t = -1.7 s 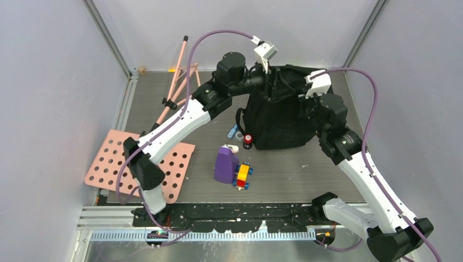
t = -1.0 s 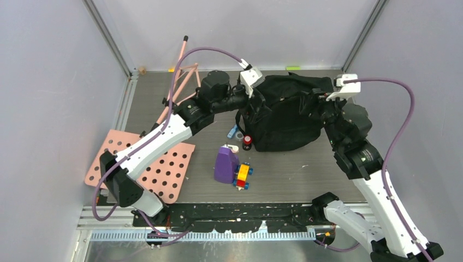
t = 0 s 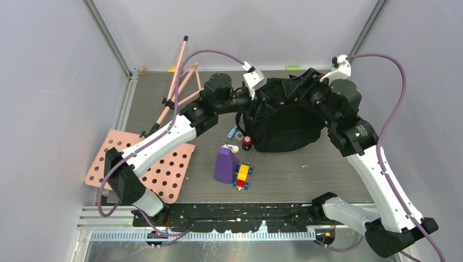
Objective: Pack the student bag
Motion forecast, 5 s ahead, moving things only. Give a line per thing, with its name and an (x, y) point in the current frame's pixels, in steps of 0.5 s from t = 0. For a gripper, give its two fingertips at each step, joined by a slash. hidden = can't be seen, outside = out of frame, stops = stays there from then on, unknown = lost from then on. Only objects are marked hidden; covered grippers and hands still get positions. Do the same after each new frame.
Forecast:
robot's left gripper: (271, 100)/(276, 111) (274, 104)/(277, 111) (276, 107)/(276, 108) (276, 105)/(276, 106) (275, 105)/(276, 106) (276, 105)/(276, 105) (276, 104)/(276, 105) (274, 101)/(274, 102) (269, 99)/(269, 100) (264, 98)/(264, 98) (261, 97)/(262, 97)
robot's right gripper: (283, 82)/(296, 86) (279, 86)/(289, 89) (280, 92)/(289, 96) (280, 101)/(291, 102) (284, 106)/(294, 106) (286, 104)/(294, 103) (290, 101)/(290, 101) (300, 106)/(300, 106) (309, 105)/(309, 105) (313, 109)/(314, 109) (316, 107)/(316, 107)

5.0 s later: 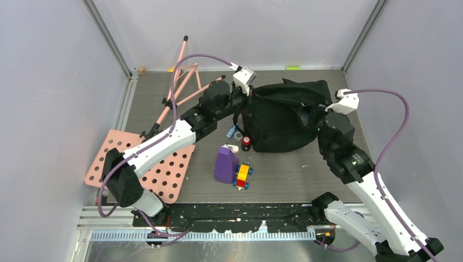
robot's left gripper: (261, 97)/(262, 97) (266, 86)/(273, 100) (293, 102)/(297, 118) (293, 96)/(299, 111) (291, 96)/(292, 97) (289, 93)/(292, 99) (276, 84)/(286, 99) (273, 81)/(283, 95) (281, 92)/(286, 99) (284, 92)/(284, 92) (278, 84)/(279, 85)
robot's right gripper: (316, 107)/(316, 107) (325, 105)/(325, 105) (322, 105)/(323, 105) (322, 105)/(322, 105) (319, 107)/(319, 107) (323, 105)/(324, 105) (326, 103)/(326, 103) (326, 103)/(326, 103) (327, 103)/(327, 103) (327, 103)/(327, 103) (331, 99)/(331, 99)

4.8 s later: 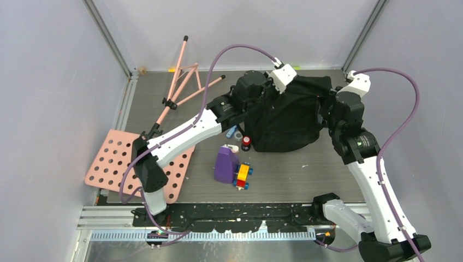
robot's left gripper: (281, 87)/(281, 88) (274, 81)/(275, 81) (271, 78)/(272, 79) (263, 75)/(264, 76) stops
robot's right gripper: (330, 99)/(330, 99) (326, 99)/(327, 99) (333, 100)/(334, 100) (324, 114)/(340, 119) (303, 107)/(316, 110) (312, 101)/(312, 101) (328, 107)/(329, 107) (303, 104)/(313, 106) (299, 100)/(309, 101) (314, 97)/(314, 97) (326, 110)/(327, 110)

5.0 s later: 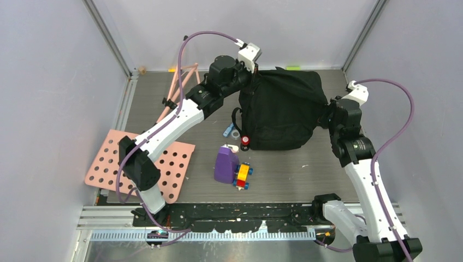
robot's left gripper: (261, 76)/(262, 77) (259, 75)/(260, 76) (258, 76)/(261, 78) (288, 94)/(293, 118) (311, 101)/(311, 122) (315, 91)/(315, 92) (309, 87)/(309, 87) (304, 85)/(305, 86) (278, 74)/(291, 93) (235, 108)/(256, 122) (252, 109)/(253, 109)
robot's right gripper: (327, 110)/(327, 110) (325, 116)/(326, 116) (319, 123)/(319, 123) (319, 125)/(319, 126) (318, 125)/(318, 126) (321, 124)/(321, 124) (317, 127)/(318, 128) (316, 127)/(317, 128) (317, 119)/(331, 129) (311, 108)/(326, 112) (313, 98)/(314, 98)

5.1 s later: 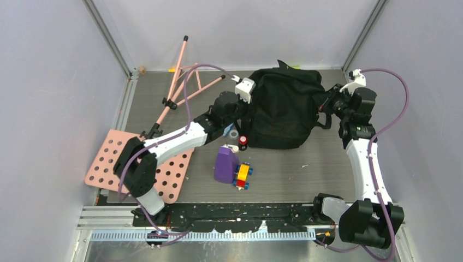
black backpack: (282, 107) (289, 86) (287, 90) (287, 92) (287, 92) (287, 94) (289, 96) stops
robot's left gripper: (254, 105)/(255, 106) (264, 76)/(265, 77) (249, 88)/(262, 96) (250, 110)/(264, 118) (252, 115)/(262, 120) (260, 119)/(261, 120) (265, 123)/(268, 124) (253, 124)/(267, 128) (252, 118)/(266, 121) (257, 113)/(268, 115) (261, 112)/(264, 113)
robot's right gripper: (314, 96)/(314, 96) (322, 74)/(323, 74) (317, 77)/(322, 79) (315, 80)/(323, 84) (313, 81)/(326, 86) (311, 83)/(322, 87) (311, 82)/(320, 85) (317, 92)/(332, 100) (310, 114)/(321, 121) (264, 132)/(273, 135) (262, 123)/(268, 125)

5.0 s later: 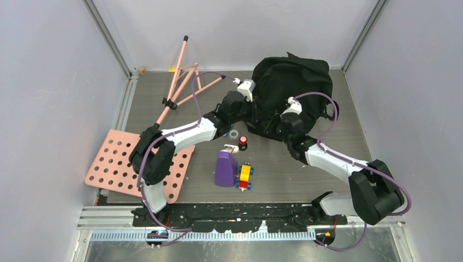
robot's left gripper: (261, 112)/(264, 113) (262, 112)/(263, 112) (260, 110)/(262, 110) (255, 106)/(257, 106) (244, 100)/(255, 103) (232, 98)/(247, 101) (230, 107)/(245, 110) (244, 116)/(256, 126) (275, 125)/(279, 145) (279, 120)/(282, 141) (276, 124)/(279, 140)
robot's right gripper: (262, 123)/(268, 125) (263, 121)/(263, 121) (280, 124)/(280, 124) (312, 128)/(312, 128) (308, 125)/(320, 129) (282, 134)/(296, 131) (279, 129)/(292, 121) (289, 111)/(289, 111) (291, 108)/(291, 108) stops

